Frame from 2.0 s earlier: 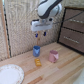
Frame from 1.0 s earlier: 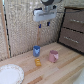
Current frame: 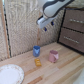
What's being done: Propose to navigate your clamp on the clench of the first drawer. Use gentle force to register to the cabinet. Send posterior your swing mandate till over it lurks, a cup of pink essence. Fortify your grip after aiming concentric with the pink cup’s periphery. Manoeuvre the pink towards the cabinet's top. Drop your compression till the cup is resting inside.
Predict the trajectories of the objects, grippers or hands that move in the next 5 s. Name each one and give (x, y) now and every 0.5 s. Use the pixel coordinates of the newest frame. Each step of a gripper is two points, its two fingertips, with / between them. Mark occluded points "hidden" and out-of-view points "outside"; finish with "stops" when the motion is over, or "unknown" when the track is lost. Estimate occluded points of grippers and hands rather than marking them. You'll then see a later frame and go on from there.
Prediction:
gripper: (52, 25)/(46, 30) (54, 26)/(48, 31) (56, 21)/(51, 28) (59, 19)/(54, 26) (62, 18)/(59, 26) (66, 18)/(63, 26) (70, 19)/(68, 27) (76, 20)/(74, 27) (77, 19)/(75, 27) (77, 20)/(76, 26) (77, 21)/(76, 22)

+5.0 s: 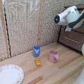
brown fabric top drawer: (75, 20) (73, 22) (72, 23) (71, 24) stops
gripper: (77, 21)/(76, 22) (75, 22)/(74, 23) (71, 24)/(70, 25) (69, 25)/(68, 26) (68, 24)/(68, 26) (68, 18)/(66, 25) (68, 17)/(65, 25) (67, 20)/(63, 28) (64, 23)/(59, 30) (62, 25)/(58, 31) (66, 26)/(61, 32)

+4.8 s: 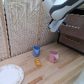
pink cup: (54, 56) (54, 56) (54, 56) (54, 56) (54, 56) (54, 56) (54, 56) (54, 57) (55, 57) (55, 58) (53, 55)
gripper: (64, 25)/(60, 31) (65, 28)/(60, 33) (64, 33)/(58, 37) (66, 41)/(60, 44) (63, 46)/(57, 49) (62, 50)/(56, 52) (63, 55)/(57, 56) (62, 55)/(58, 56) (60, 56)/(59, 56) (59, 56)/(58, 56) (57, 54)/(56, 54)

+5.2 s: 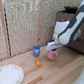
pink cup: (52, 53) (53, 46) (52, 39) (53, 34) (54, 32) (55, 26) (57, 18) (58, 10) (61, 4) (66, 2) (72, 0)
gripper: (56, 51)/(56, 51) (56, 44)/(56, 44) (55, 37)/(55, 37) (56, 32)/(56, 32) (59, 31)/(59, 31) (59, 25)/(59, 25) (61, 18)/(61, 18) (63, 11)/(62, 11) (65, 1)/(64, 1) outside outside

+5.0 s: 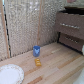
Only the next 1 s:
pink cup: (72, 0) (73, 2) (71, 7)
gripper: outside (78, 2)/(77, 2) (76, 7)/(76, 7)

